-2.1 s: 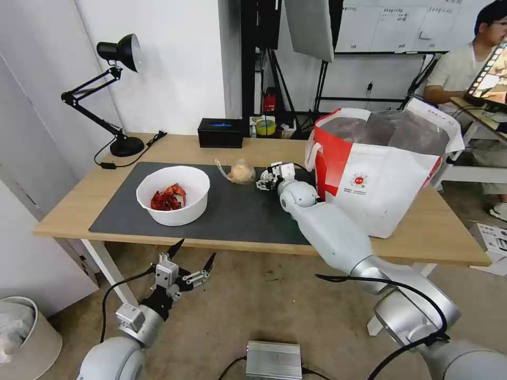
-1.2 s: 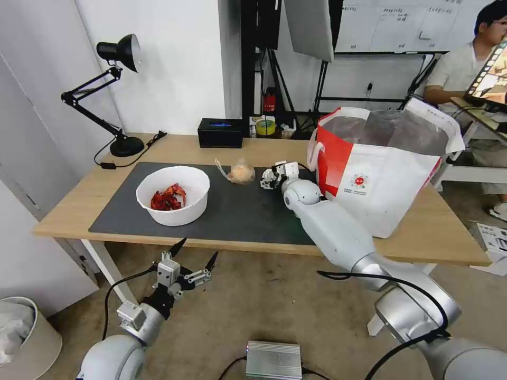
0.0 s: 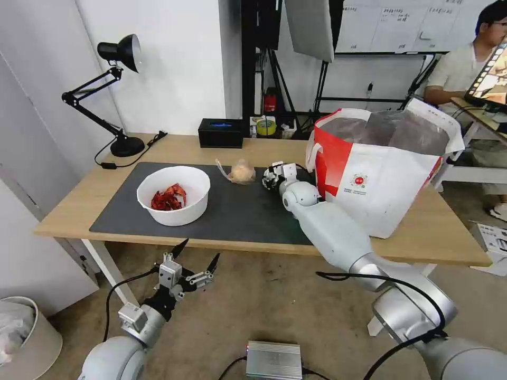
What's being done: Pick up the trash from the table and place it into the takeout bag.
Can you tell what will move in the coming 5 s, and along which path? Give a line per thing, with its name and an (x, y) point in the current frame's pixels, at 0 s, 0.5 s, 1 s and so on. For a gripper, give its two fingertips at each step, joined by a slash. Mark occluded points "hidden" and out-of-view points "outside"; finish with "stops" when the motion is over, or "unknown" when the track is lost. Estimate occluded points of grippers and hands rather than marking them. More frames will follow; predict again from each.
crumpled white tissue: (269, 175) (273, 173) (277, 167) (276, 156) (299, 128) (325, 108) (356, 115) (387, 123) (383, 127) hidden hidden
robot's right gripper: (277, 176)/(265, 178) (273, 177)/(273, 177) (277, 170)/(276, 170) (274, 159)/(274, 159) (273, 149)/(273, 149) (342, 88)/(342, 88) (388, 103)/(388, 103) (383, 130)/(383, 130) (390, 132)/(373, 131) (406, 123)/(366, 124) (360, 124)/(325, 131)

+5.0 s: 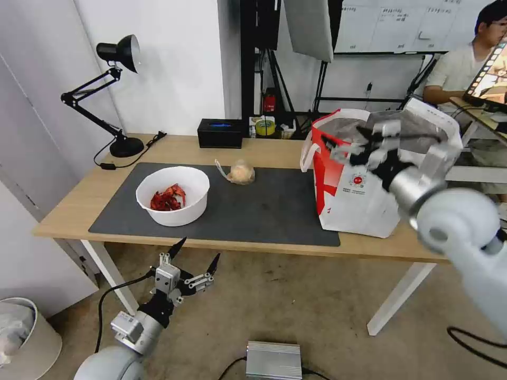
robot's right gripper: (360, 124)/(325, 131) (339, 186)/(305, 198) (341, 228)/(308, 237) (338, 233)/(306, 241) (324, 192)/(294, 201) (285, 171)/(257, 177) (265, 161)/(239, 167) (256, 157)/(231, 161) (252, 166)/(228, 170) (252, 171)/(228, 175) (247, 176)/(235, 178)

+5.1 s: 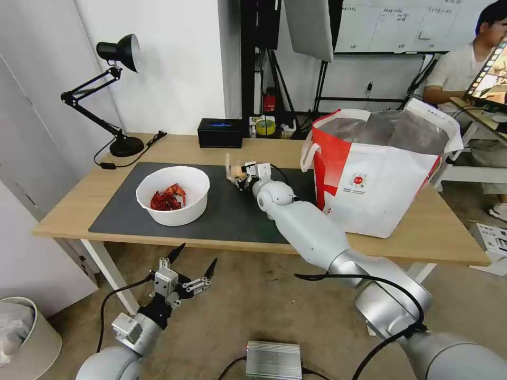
bun in clear plastic bag: (238, 173) (248, 165) (271, 155) (328, 111) (360, 106) (379, 112) hidden hidden hidden hidden hidden
robot's left gripper: (183, 245)/(216, 260) (183, 246)/(216, 262) (182, 247)/(215, 262) (187, 249)/(220, 265) (187, 250)/(221, 266) (189, 250)/(222, 266) (189, 251)/(223, 266) (188, 250)/(222, 266) (178, 252)/(213, 266) stops
robot's right gripper: (247, 177)/(237, 178) (253, 168)/(252, 168) (269, 164)/(269, 164) (335, 110)/(334, 110) (379, 109)/(379, 109) (385, 118)/(381, 119) (399, 117)/(370, 121) (402, 109)/(359, 114) (350, 129)/(313, 137) (342, 202)/(308, 211) (349, 229)/(316, 237)

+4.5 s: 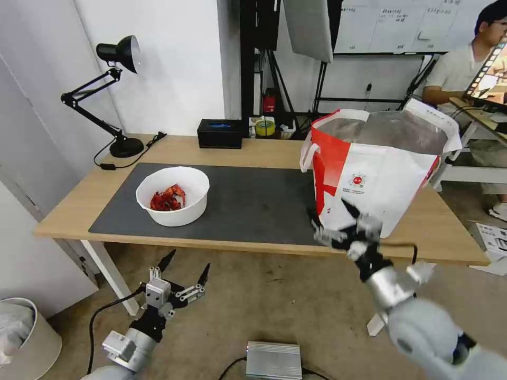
white bowl with crayfish shells: (173, 196) (173, 196) (173, 196) (173, 196) (173, 196) (173, 196) (174, 195) (172, 198) (170, 200) (175, 189) (210, 155)
robot's left gripper: (174, 252)/(209, 265) (174, 252)/(211, 266) (174, 253)/(211, 266) (121, 213)/(162, 219) (107, 184)/(140, 180) (115, 190)/(145, 186) (122, 198)/(151, 194) (134, 200)/(149, 198) (143, 196)/(143, 196) (145, 181)/(145, 181) (181, 138)/(181, 138)
robot's right gripper: (342, 202)/(308, 211) (349, 229)/(316, 237) stops

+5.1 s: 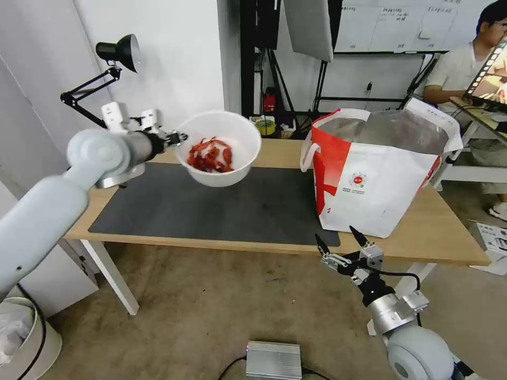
white bowl with crayfish shells: (218, 148) (259, 106) (334, 86) (349, 96) (351, 106) (352, 109) (357, 115) (366, 126) (374, 135) hidden hidden
robot's left gripper: (186, 135)/(186, 135) (234, 85)/(234, 85) (296, 71)/(296, 71) (313, 85)/(313, 85) (318, 87)/(318, 87) (326, 83)/(326, 83) (321, 90)/(322, 90) (337, 101)/(337, 101) (340, 115)/(345, 117) (325, 109)/(350, 116) (253, 97)/(288, 105)

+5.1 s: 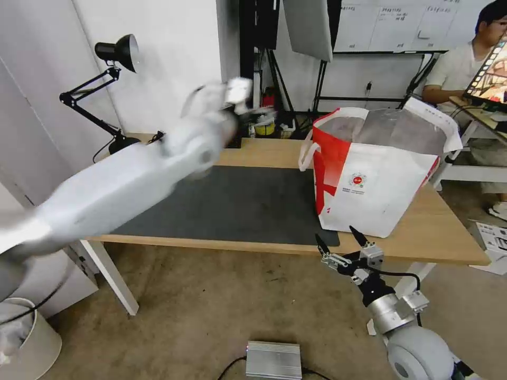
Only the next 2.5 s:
robot's left gripper: (228, 103)/(262, 111) (146, 149)/(180, 153) (123, 182)/(158, 185) (116, 229)/(153, 231) (128, 223)/(163, 226) (131, 219)/(166, 222)

